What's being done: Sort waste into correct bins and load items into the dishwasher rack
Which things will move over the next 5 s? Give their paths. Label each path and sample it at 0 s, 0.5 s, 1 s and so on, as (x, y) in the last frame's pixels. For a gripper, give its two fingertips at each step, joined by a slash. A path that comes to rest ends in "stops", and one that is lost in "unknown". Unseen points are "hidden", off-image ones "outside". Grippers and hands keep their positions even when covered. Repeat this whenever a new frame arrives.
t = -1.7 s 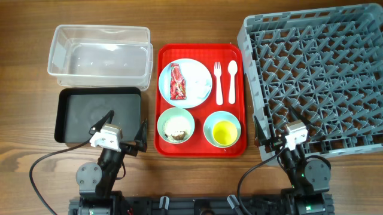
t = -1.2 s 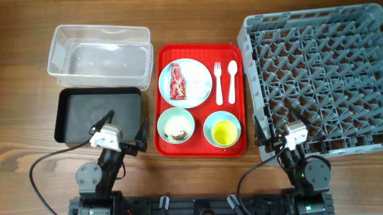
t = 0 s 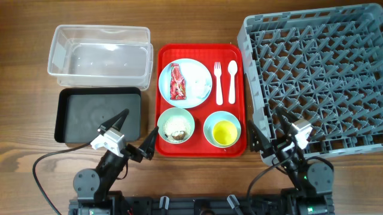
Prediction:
yellow cup: (224, 133) (224, 133) (224, 133) (224, 133) (222, 128) (211, 104) (202, 86) (200, 92) (261, 79) (287, 115) (281, 122)
robot's left gripper: (128, 110)/(156, 126) (128, 83)/(154, 97) (188, 106)/(209, 116) (210, 122)/(230, 132) (208, 130)/(222, 134) (217, 119)/(217, 119) (194, 90)/(194, 90) (193, 94)/(193, 95) (192, 85)/(195, 90) (190, 84)/(195, 88) (189, 88)/(195, 89)
robot's right gripper: (250, 120)/(275, 108) (249, 93)/(277, 83) (255, 82)/(283, 87) (273, 81)/(299, 93) (272, 81)/(298, 93) (270, 82)/(297, 93) (219, 104)/(230, 81) (200, 106)/(204, 93) (263, 91)/(278, 88) (289, 121)/(306, 131) (278, 108)/(302, 118)

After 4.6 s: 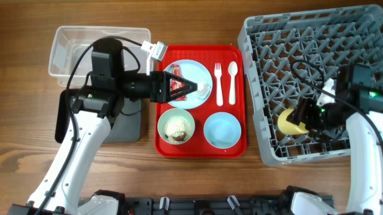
yellow cup: (293, 122) (278, 122) stops
green bowl: (176, 125) (176, 125) (176, 125) (175, 125) (174, 124) (129, 107) (133, 104) (131, 106) (129, 108) (159, 124) (174, 132)
brown food scrap: (178, 136) (178, 136) hidden hidden hidden (126, 114) (120, 128) (120, 128) (120, 128) (120, 128) hidden
white rice: (177, 127) (177, 127) hidden hidden (174, 126) (127, 110) (127, 124) (127, 124) (127, 124) (125, 118) (124, 115)
black tray: (98, 115) (98, 115) (98, 115) (98, 115) (98, 115) (98, 115) (107, 116) stops
robot's left gripper: (190, 84)/(195, 87) (189, 89)/(196, 90) (192, 124)/(207, 129) (194, 122)/(201, 122) (191, 121)/(191, 121) (142, 96)/(142, 96) (129, 93)/(129, 93) (121, 97)/(121, 97) (142, 105)/(142, 105) (181, 130)/(195, 133) (173, 81)/(193, 81)
robot's right gripper: (289, 119)/(306, 129) (275, 104)/(298, 114) (280, 81)/(303, 87) (278, 84)/(300, 92) (277, 86)/(299, 94) (277, 85)/(299, 94) (277, 84)/(300, 93) (277, 82)/(301, 91) stops

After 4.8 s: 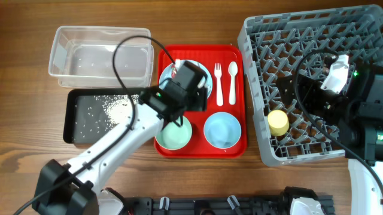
green bowl: (174, 132) (174, 132) (174, 132) (174, 132) (174, 132) (174, 145) stops
light blue plate: (186, 84) (186, 84) (186, 84) (186, 84) (186, 84) (175, 84) (187, 87) (183, 91) stops
red wrapper: (178, 82) hidden hidden hidden (108, 64) stops
robot's left gripper: (183, 92)/(204, 94) (176, 86)/(186, 86) (161, 56)/(161, 56) (134, 53)/(157, 51) (197, 97)/(210, 98) (202, 82)/(202, 82) (216, 85)/(216, 85) (206, 92)/(212, 92) (202, 81)/(202, 81) (127, 44)/(133, 43) (155, 91)/(155, 91)

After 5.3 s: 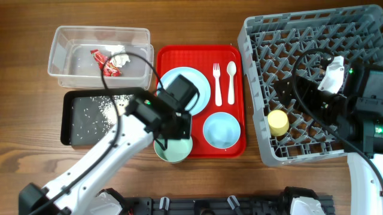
green bowl: (174, 145) (176, 144) (179, 131) (175, 129) stops
robot's left gripper: (178, 131)/(178, 131) (178, 144)/(178, 144) (173, 121)/(173, 121) (167, 111)/(189, 109) (118, 75)/(154, 67) (82, 80)/(117, 78) (100, 110)/(130, 110) (104, 114)/(132, 113) stops
robot's right gripper: (275, 84)/(299, 95) (275, 84)/(299, 94) (274, 83)/(300, 95) (274, 83)/(299, 94) (271, 82)/(296, 94) (266, 81)/(290, 96) (267, 78)/(290, 92) (267, 78)/(290, 92) (229, 86)/(252, 89) (185, 122)/(199, 114) (189, 125)/(197, 119)

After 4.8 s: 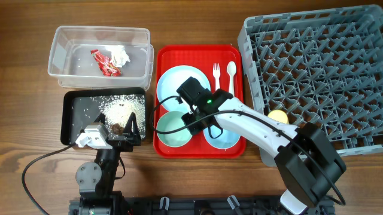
green bowl: (175, 129) (178, 134) (224, 80) (320, 65) (339, 67) (332, 68) (317, 72) (301, 81) stops
light blue bowl: (222, 130) (222, 130) (222, 130) (222, 130) (222, 130) (222, 130) (222, 130) (222, 130) (222, 129) (219, 124) (237, 109)
robot's right gripper: (190, 125)/(199, 120) (193, 124)/(193, 124) (252, 78)/(252, 78) (345, 64)/(345, 64) (343, 68)/(343, 68) (341, 66)/(341, 66) (317, 67)/(322, 65) (269, 72)/(291, 62) (217, 113)/(237, 105) (232, 127)/(236, 125) (239, 105)/(239, 105)

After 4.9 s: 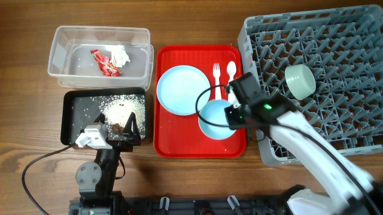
light blue bowl: (218, 119) (316, 69) hidden (360, 68) (351, 71) (340, 75) (332, 78) stops
light blue plate: (184, 90) (184, 90) (184, 90) (184, 90) (184, 90) (184, 90) (184, 90) (177, 93) (201, 70) (264, 49) (335, 30)
robot's right gripper: (235, 115)/(235, 115) (358, 78)/(358, 78) outside (379, 68)/(379, 68) (358, 66)/(370, 65) (283, 43)/(311, 36) (192, 92)/(212, 89) (199, 104)/(201, 105) (221, 84)/(221, 84) (350, 29)/(350, 29) (349, 26)/(349, 26)

